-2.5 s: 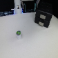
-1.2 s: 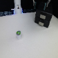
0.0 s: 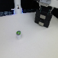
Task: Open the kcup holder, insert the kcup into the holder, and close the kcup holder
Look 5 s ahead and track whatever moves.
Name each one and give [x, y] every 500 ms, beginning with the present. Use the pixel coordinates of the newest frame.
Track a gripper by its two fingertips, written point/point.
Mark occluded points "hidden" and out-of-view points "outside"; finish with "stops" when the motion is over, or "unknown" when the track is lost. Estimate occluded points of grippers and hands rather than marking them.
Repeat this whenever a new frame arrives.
black k-cup holder drawer with silver handle: [43, 16] [43, 16] [43, 16] [43, 16] [43, 16] [43, 17] [43, 18] [43, 20] [42, 21] stops
robot gripper: [41, 13]/[48, 15] [40, 15]/[47, 18] [40, 17]/[46, 19] [40, 17]/[46, 19] [40, 17]/[46, 19] [39, 19]/[45, 21] [38, 21]/[45, 24] [37, 25]/[44, 27] [36, 27]/[44, 31] [35, 27]/[44, 32] [34, 25]/[42, 31]

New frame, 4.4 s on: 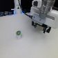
robot gripper: [35, 28]/[44, 32] [34, 25]/[43, 31] [33, 23]/[39, 31] [30, 23]/[34, 33] [27, 24]/[29, 34] [23, 25]/[24, 36] [20, 28]/[20, 37] [18, 30]/[18, 39] [18, 30]/[18, 39] [18, 30]/[18, 39] [19, 31]/[18, 39]

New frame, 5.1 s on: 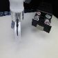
white k-cup with green lid: [19, 35] [19, 35] hidden hidden hidden [35, 12] [40, 10] [42, 11] [43, 12] [43, 13] [43, 13]
robot gripper: [19, 32]/[18, 39] [19, 33]/[19, 36] [19, 32]/[19, 35] [24, 23]/[25, 26] [29, 15]/[31, 18] [34, 9]/[37, 12] [38, 8]/[42, 10] [40, 9]/[45, 11] [41, 10]/[45, 11] [41, 10]/[46, 12] [42, 11]/[46, 13]

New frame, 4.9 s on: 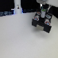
white k-cup with green lid: [43, 13] [43, 14] [44, 15] [43, 16] [42, 18] [42, 19] [42, 19] [42, 19] [42, 19] hidden hidden
robot gripper: [42, 11]/[46, 12] [42, 12]/[46, 14] [42, 12]/[46, 14] [41, 15]/[45, 16] [40, 16]/[46, 18] [40, 16]/[48, 18] [39, 14]/[49, 16] [37, 15]/[48, 17] [36, 20]/[47, 24] [37, 24]/[47, 27] [37, 27]/[46, 29]

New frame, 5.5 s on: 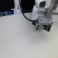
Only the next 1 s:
black k-cup holder drawer with silver handle: [42, 21] [43, 19] [43, 17]
robot gripper: [38, 30]/[46, 30] [39, 26]/[46, 26] [40, 22]/[46, 21]

